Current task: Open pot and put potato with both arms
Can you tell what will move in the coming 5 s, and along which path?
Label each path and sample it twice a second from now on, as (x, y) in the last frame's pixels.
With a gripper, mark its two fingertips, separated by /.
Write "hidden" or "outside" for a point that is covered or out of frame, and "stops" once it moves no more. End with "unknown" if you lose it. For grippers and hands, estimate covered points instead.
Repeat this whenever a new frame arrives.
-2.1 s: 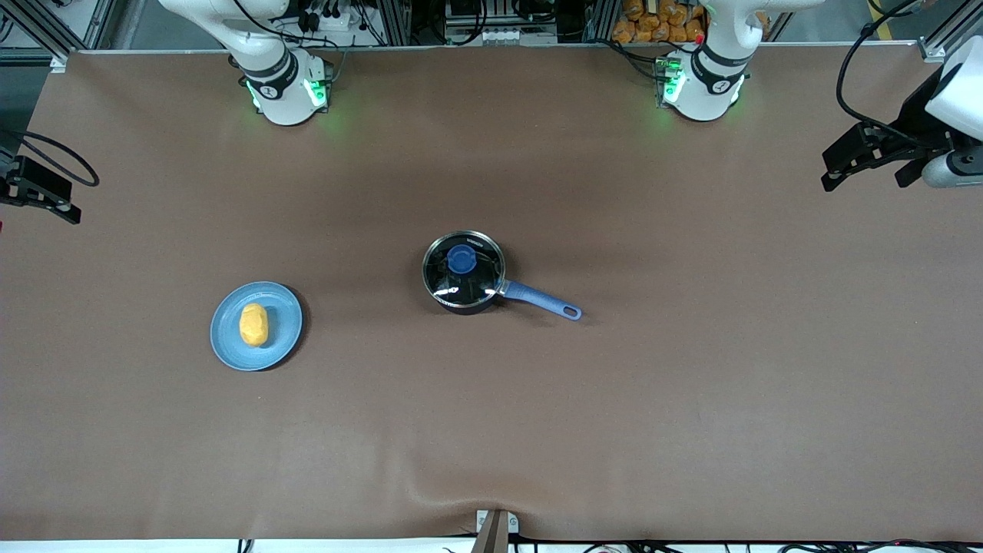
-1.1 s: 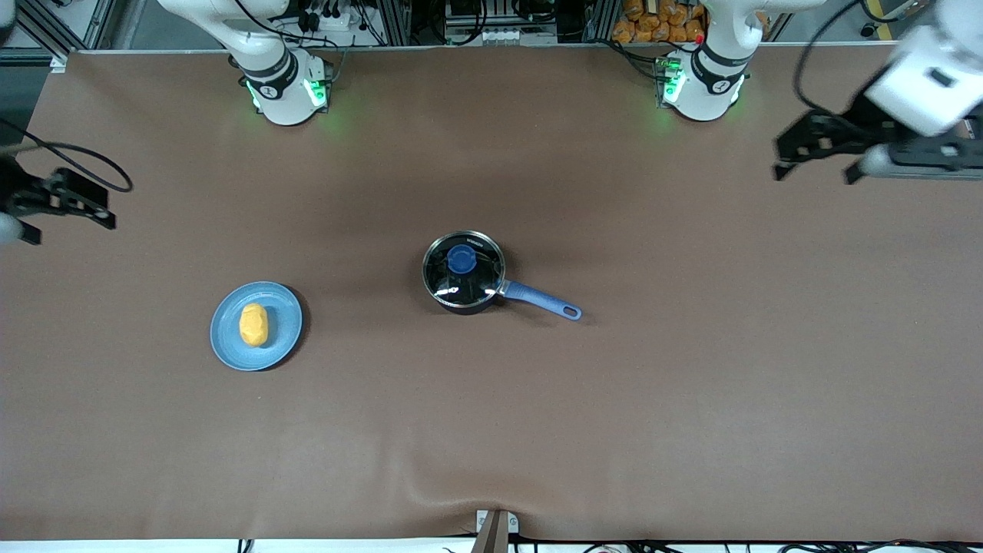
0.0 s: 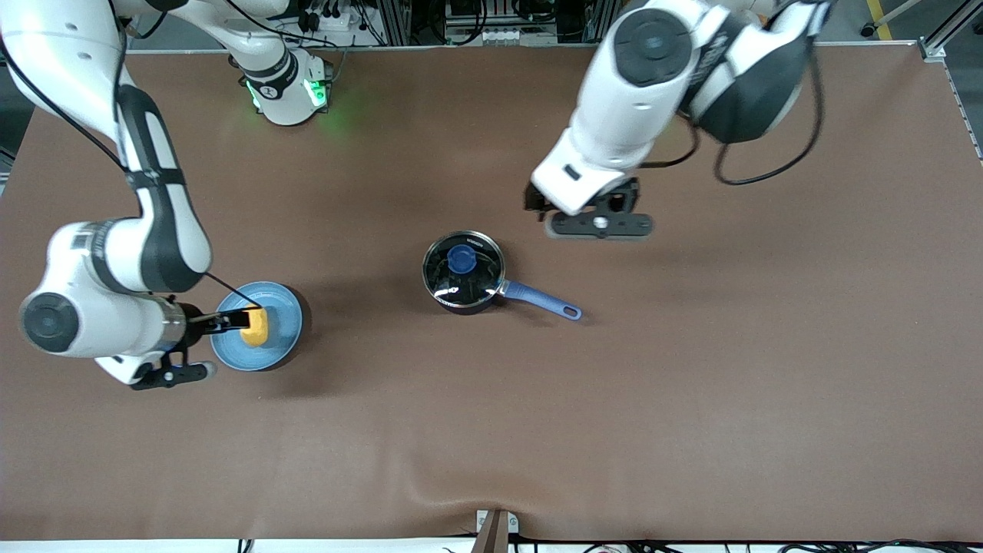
yellow potato: (253, 324) (253, 324) (253, 324) (255, 324) (258, 326) (269, 325) (296, 312) (322, 300) (362, 288) (425, 279) (460, 276)
glass lid with blue knob: (464, 269) (464, 269) (464, 269) (464, 269) (464, 269) (475, 271) (501, 275) (526, 279) (579, 283) (673, 289) (711, 292)
robot's left gripper: (541, 216)/(598, 217) (467, 230)/(518, 230) (446, 244)/(492, 244) (442, 253)/(485, 251) (439, 262)/(482, 259) (441, 263)/(480, 261) (448, 260)/(476, 258) (467, 257)/(497, 253) (569, 279)/(601, 274) (684, 284)/(716, 284) (698, 290)/(726, 290)
robot's right gripper: (200, 330)/(245, 323) (225, 326)/(265, 320) (235, 324)/(274, 319) (241, 325)/(273, 321) (246, 328)/(269, 324) (245, 332)/(268, 327) (258, 324)/(283, 318) (303, 303)/(327, 298) (359, 280)/(383, 277) (424, 263)/(450, 259) (447, 268)/(472, 265)

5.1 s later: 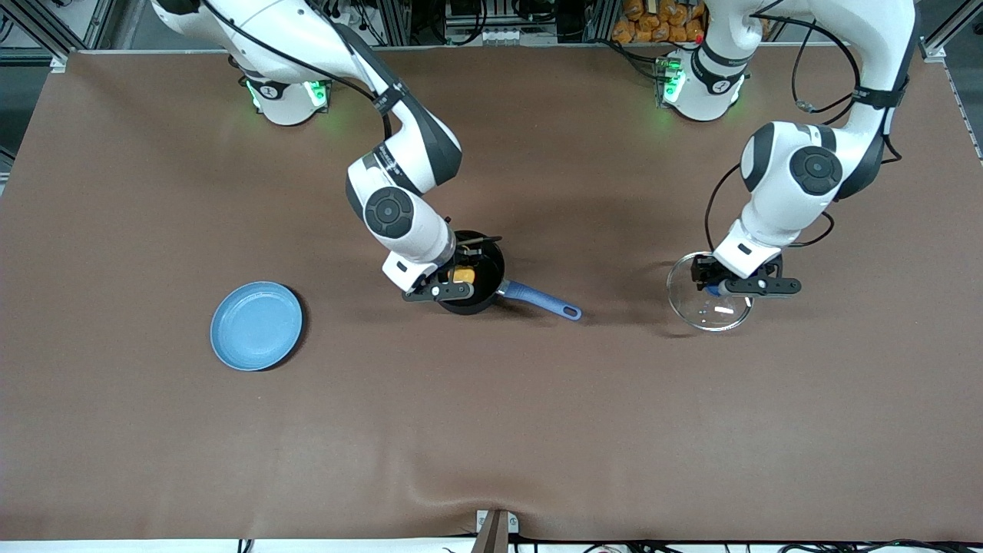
robot's left gripper: (701, 288)/(728, 288) (721, 286)/(748, 288) (710, 292)/(736, 294) (693, 296)/(727, 298) (717, 296)/(761, 298) (803, 261)/(860, 259) (860, 227)/(928, 223) (866, 199)/(936, 194) (852, 192)/(921, 184) (852, 195)/(919, 185) (835, 194)/(899, 186)
robot's right gripper: (449, 268)/(473, 265) (461, 265)/(484, 263) (456, 274)/(478, 273) (453, 274)/(480, 274) (447, 276)/(486, 275) (441, 268)/(482, 267) (340, 274)/(388, 279) (214, 286)/(269, 284) (132, 269)/(190, 265) (106, 270)/(163, 264) (93, 271)/(152, 265)

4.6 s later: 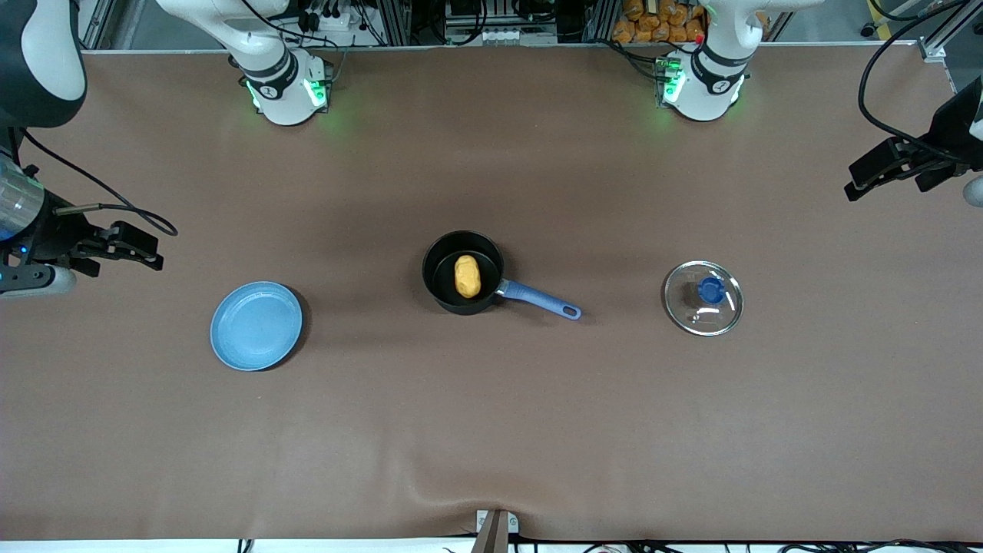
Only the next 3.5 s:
robot's left gripper: (851, 195)/(916, 186) (826, 189)/(890, 182) (824, 181)/(889, 175) (829, 182)/(894, 176) stops
robot's right gripper: (100, 271)/(159, 264) (84, 269)/(144, 264) (67, 249)/(130, 244) (56, 211)/(122, 206) stops

